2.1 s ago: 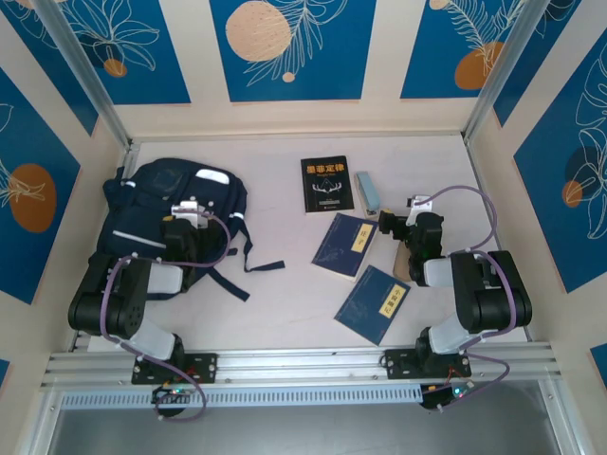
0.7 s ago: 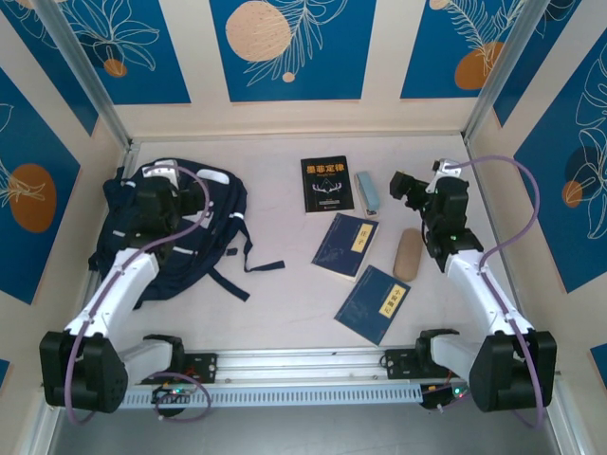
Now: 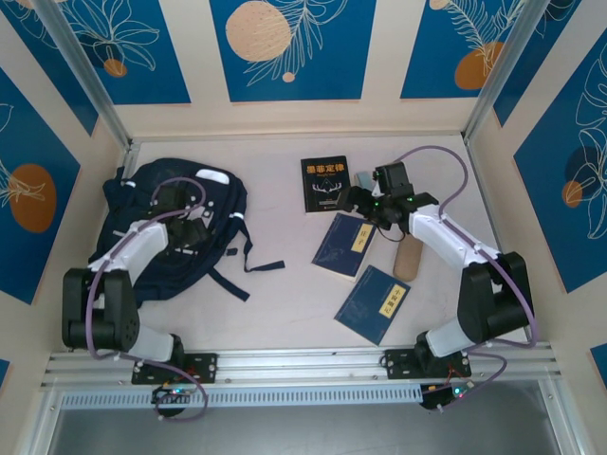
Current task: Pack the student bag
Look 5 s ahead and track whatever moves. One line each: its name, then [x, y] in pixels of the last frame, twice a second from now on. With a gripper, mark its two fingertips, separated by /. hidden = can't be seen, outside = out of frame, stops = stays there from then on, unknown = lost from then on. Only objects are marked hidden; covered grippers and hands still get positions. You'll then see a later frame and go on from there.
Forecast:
navy backpack: [171, 227] [190, 225] [210, 224] [218, 224] [218, 224] [216, 223] [215, 222] [215, 217] stops
left gripper: [182, 243]/[204, 238] [212, 238]/[231, 239] [241, 234]/[258, 240] [258, 234]/[268, 239] [261, 233]/[265, 235] [257, 226]/[261, 228] [252, 218]/[256, 220] [241, 207]/[245, 209] [237, 201]/[241, 203] stops
right gripper: [341, 204]/[361, 215] [334, 206]/[355, 218] [327, 209]/[350, 222] [329, 212]/[353, 225] [331, 213]/[356, 226] [325, 211]/[348, 223] [315, 208]/[335, 220] [287, 203]/[298, 213] [276, 200]/[283, 210] stops

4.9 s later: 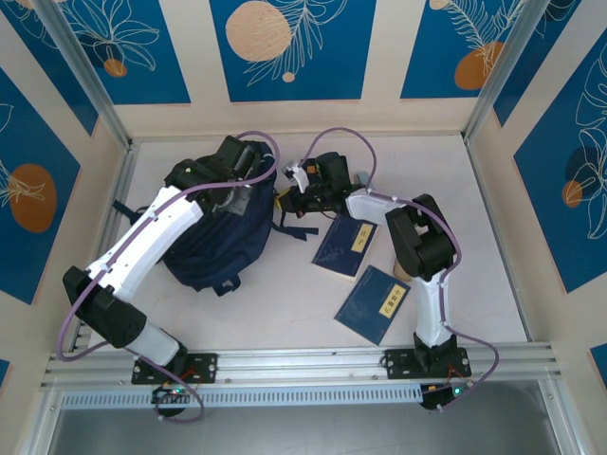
right gripper: [275, 197]/[281, 208] [273, 199]/[279, 205] [272, 201]/[276, 203] [272, 200]/[276, 203] [278, 206]/[281, 208] [281, 214]/[284, 216] [290, 207]/[293, 212] [283, 205]/[285, 210] stops

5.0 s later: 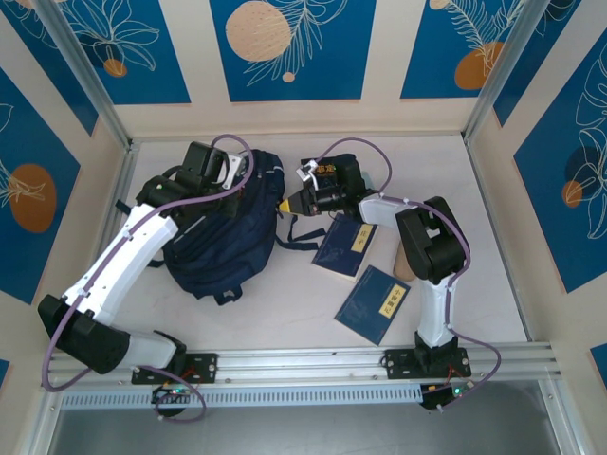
navy backpack: [215, 221] [215, 221] [215, 221] [215, 221] [216, 222] [218, 224] [221, 222] [223, 221] [229, 217] [237, 213] [236, 211]
left gripper: [233, 202]/[237, 204] [233, 202]/[237, 204] [234, 202]/[238, 204] [234, 202]/[238, 204] [237, 202]/[240, 204] [242, 203]/[245, 205] [248, 202]/[252, 204] [253, 201]/[257, 203] [258, 207]/[260, 210] [263, 217]/[263, 222] [260, 218]/[262, 221]
right gripper: [279, 206]/[281, 209] [275, 210]/[277, 214] [276, 212]/[278, 216] [273, 213]/[275, 217] [273, 216]/[275, 219] [271, 235]/[273, 238] [269, 247]/[272, 250] [269, 252]/[272, 255] [281, 242]/[283, 245] [296, 232]/[298, 235] [296, 231]/[298, 234]

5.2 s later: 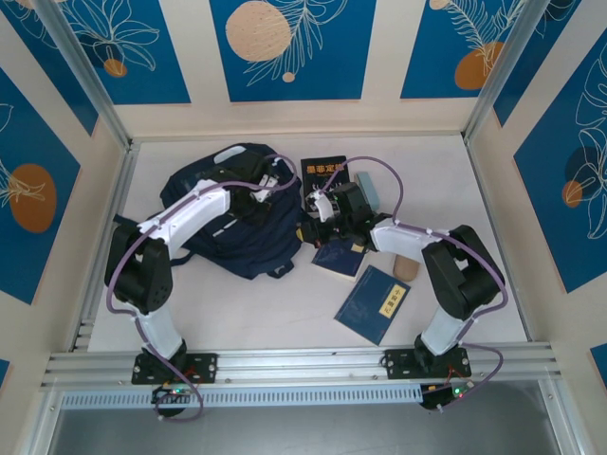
navy backpack: [235, 210] [234, 208] [238, 209] [240, 210] [234, 208] [228, 205] [228, 206] [222, 207] stops
left gripper: [259, 218]/[262, 221] [257, 210]/[259, 213] [255, 208]/[258, 211] [255, 208]/[258, 211] [254, 219]/[252, 227] [252, 231]/[246, 247] [256, 230]/[249, 245] [250, 238]/[245, 250] [249, 240]/[245, 250] [247, 242]/[245, 248] [243, 242]/[242, 247]
right gripper: [296, 231]/[298, 234] [271, 249]/[274, 252] [284, 227]/[287, 233] [281, 215]/[296, 228] [265, 206]/[282, 220] [248, 197]/[264, 209] [246, 198]/[262, 210] [245, 208]/[256, 216] [245, 209]/[256, 218] [246, 212]/[258, 221] [249, 215]/[260, 224]

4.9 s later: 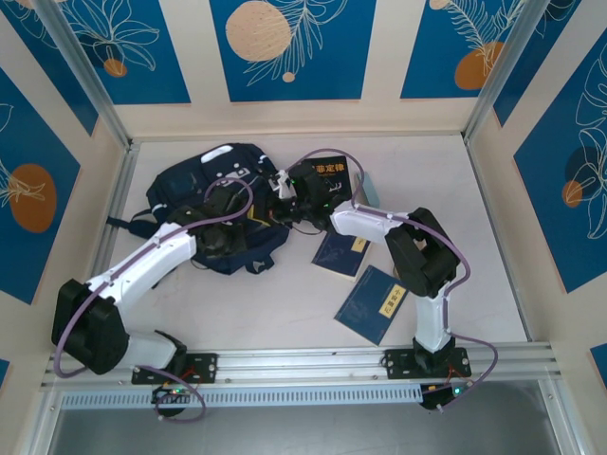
navy backpack: [218, 207] [218, 207] [219, 207] [219, 209] [227, 209] [235, 209] [242, 209] stops
left gripper: [244, 243]/[243, 246] [239, 240]/[237, 247] [236, 234]/[230, 248] [239, 238]/[230, 252] [246, 243]/[239, 256] [253, 247]/[248, 259] [259, 252]/[255, 262] [260, 255]/[257, 263] [258, 256]/[257, 260] [247, 256]/[246, 260] [226, 251]/[226, 255]
right gripper: [248, 214]/[260, 223] [256, 220]/[263, 227] [257, 223]/[260, 227] [258, 231]/[261, 236] [263, 225]/[265, 230] [267, 219]/[270, 223] [271, 214]/[273, 218] [271, 214]/[273, 218] [271, 215]/[273, 219] [274, 217]/[276, 220] [276, 216]/[278, 220]

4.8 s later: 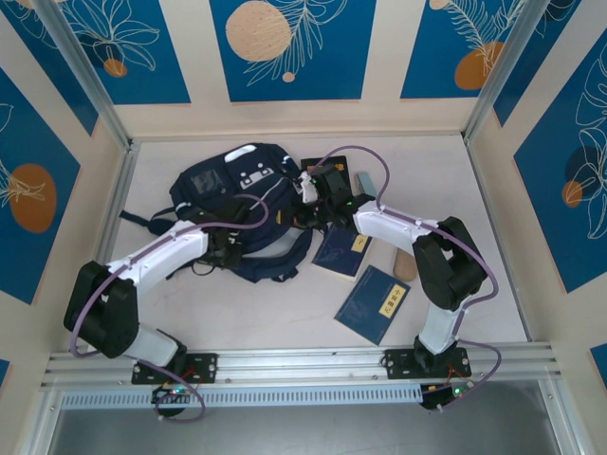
navy backpack: [243, 210] [242, 212] [231, 210] [215, 207] stops
dark blue book with yellow label: [345, 246] [345, 246] [345, 246] [345, 246] [345, 246] [345, 247] [340, 251] [334, 255] stops
left gripper: [235, 257]/[234, 261] [213, 243]/[213, 247] [193, 229]/[193, 233] [197, 211]/[188, 225] [231, 202]/[201, 224] [257, 204]/[220, 224] [271, 210]/[234, 227] [291, 224]/[257, 237] [316, 239]/[287, 250] [320, 251]/[300, 257] [319, 256]/[302, 260]
right gripper: [277, 217]/[279, 221] [275, 214]/[277, 218] [259, 215]/[267, 221] [255, 221]/[275, 231] [300, 224]/[324, 235] [314, 228]/[338, 237] [304, 237]/[330, 245] [325, 233]/[350, 244] [349, 250]/[365, 259] stops

